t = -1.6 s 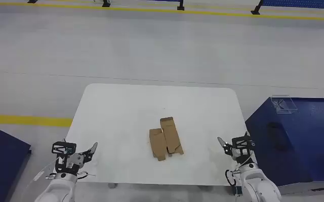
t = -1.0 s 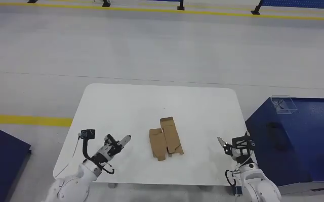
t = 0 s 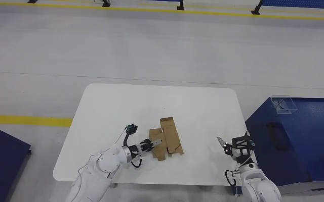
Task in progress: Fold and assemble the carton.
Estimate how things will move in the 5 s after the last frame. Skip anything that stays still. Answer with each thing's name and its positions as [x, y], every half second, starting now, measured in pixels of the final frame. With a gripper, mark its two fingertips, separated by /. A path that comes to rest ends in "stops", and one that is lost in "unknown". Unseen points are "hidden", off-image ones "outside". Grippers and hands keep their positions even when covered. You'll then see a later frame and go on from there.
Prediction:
brown cardboard carton: [166, 140] [168, 138] [169, 138] [170, 139] [172, 141] [178, 147] [181, 149] [181, 148] [181, 138] [182, 125] [184, 125]
robot's left gripper: [150, 144]/[162, 140] [158, 143]/[163, 142] [164, 137]/[164, 137] [164, 137]/[164, 137] [165, 143]/[165, 143] [171, 148]/[171, 148] [174, 149]/[174, 149] [151, 143]/[143, 136] [143, 144]/[136, 136] stops
robot's right gripper: [216, 139]/[246, 133] [216, 139]/[246, 133] [216, 139]/[246, 133] [216, 139]/[246, 133] [227, 123]/[240, 125] [203, 139]/[196, 148] [189, 145]/[187, 148] [189, 147]/[189, 147] [191, 133]/[191, 133] stops

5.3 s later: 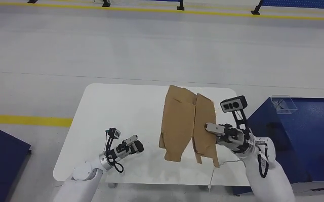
brown cardboard carton: [188, 125] [181, 115] [182, 109] [188, 115] [185, 116] [216, 91] [211, 98] [195, 113] [197, 108] [194, 113] [183, 130]
robot's right gripper: [205, 126]/[204, 126] [190, 112]/[190, 113] [196, 103]/[196, 103] [220, 112]/[219, 112] [190, 124]/[190, 124] [206, 110]/[206, 110] [222, 96]/[223, 96] [193, 119]/[193, 119] [213, 102]/[213, 102] [194, 131]/[193, 131] [195, 135]/[194, 134]

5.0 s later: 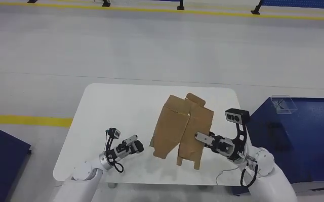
brown cardboard carton: [183, 130] [242, 94] [190, 129] [193, 121] [195, 113] [188, 116] [169, 144] [163, 151] [159, 152] [163, 156] [163, 157]
robot's left gripper: [143, 144]/[136, 136] [143, 144]/[136, 136] [143, 144]/[136, 136] [143, 144]/[136, 136] [143, 144]/[136, 136] [143, 144]/[136, 136] [128, 134]/[112, 137] [145, 150]/[141, 154] [148, 153]/[148, 153] [150, 162]/[150, 162] [151, 163]/[151, 163]
robot's right gripper: [195, 135]/[194, 134] [246, 100]/[245, 100] [196, 132]/[196, 132] [208, 108]/[208, 109] [215, 113]/[215, 113] [196, 123]/[195, 123] [174, 150]/[174, 150] [169, 151]/[169, 151] [169, 152]/[167, 152] [200, 118]/[180, 137] [180, 131]/[174, 140]

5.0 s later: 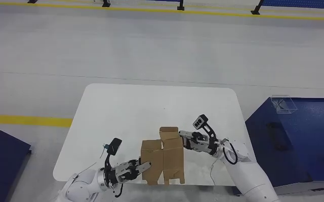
brown cardboard carton: [163, 157] [168, 153] [172, 149] [173, 150] [183, 139] [185, 138] [186, 136] [185, 138] [183, 142] [181, 144] [171, 138]
robot's left gripper: [151, 163]/[151, 163] [151, 157]/[150, 168] [161, 164]/[164, 200] [170, 165]/[175, 200] [160, 159]/[166, 191] [147, 144]/[161, 174] [122, 137]/[153, 156] [129, 155]/[157, 153] [147, 145]/[173, 157] [159, 144]/[173, 150] [165, 146]/[165, 146]
robot's right gripper: [180, 131]/[174, 140] [179, 130]/[178, 131] [177, 133]/[177, 133] [174, 142]/[173, 142] [190, 126]/[190, 126] [192, 118]/[192, 118] [189, 118]/[189, 118] [184, 120]/[184, 121] [184, 122]/[184, 122] [179, 129]/[179, 129] [183, 122]/[174, 136]

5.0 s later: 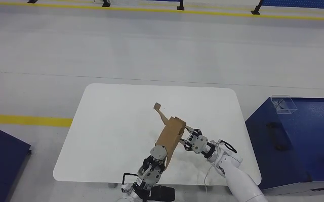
brown cardboard carton: [171, 138] [168, 133] [170, 132] [179, 142] [183, 146] [185, 149] [188, 146] [187, 140] [190, 142] [193, 147] [195, 151]
robot's left gripper: [165, 146]/[165, 146] [159, 133]/[160, 133] [162, 131]/[162, 131] [168, 136]/[168, 136] [171, 143]/[171, 143] [174, 144]/[174, 144] [176, 143]/[176, 143] [176, 140]/[176, 140] [182, 149]/[182, 148] [181, 151]/[181, 150] [185, 157]/[185, 157]
robot's right gripper: [183, 122]/[174, 136] [220, 95]/[195, 117] [229, 89]/[201, 110] [238, 92]/[208, 113] [222, 111]/[199, 136] [221, 120]/[200, 145] [231, 114]/[206, 139] [231, 116]/[206, 142] [230, 108]/[206, 137] [226, 115]/[203, 146] [214, 120]/[197, 151]

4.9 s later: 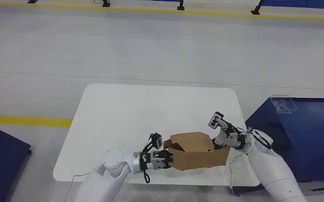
brown cardboard carton: [195, 151] [196, 150] [196, 141] [196, 131] [195, 133] [192, 138] [191, 142] [196, 137] [199, 133] [192, 134] [189, 143]
robot's left gripper: [185, 157]/[185, 157] [186, 156]/[186, 156] [170, 149]/[168, 132] [160, 142]/[157, 130] [160, 141]/[165, 137] [162, 144]/[172, 142] [169, 147]/[183, 145] [158, 139]/[163, 137] [152, 138]/[150, 136] [139, 139]/[137, 141] [142, 145]/[150, 151]
robot's right gripper: [217, 118]/[199, 149] [202, 131]/[195, 145] [198, 133]/[198, 133] [201, 129]/[200, 129] [197, 132]/[197, 132] [195, 135]/[195, 135] [192, 142]/[192, 142] [203, 128]/[203, 128] [205, 125]/[205, 125] [197, 122]/[196, 122] [186, 138]/[186, 138]

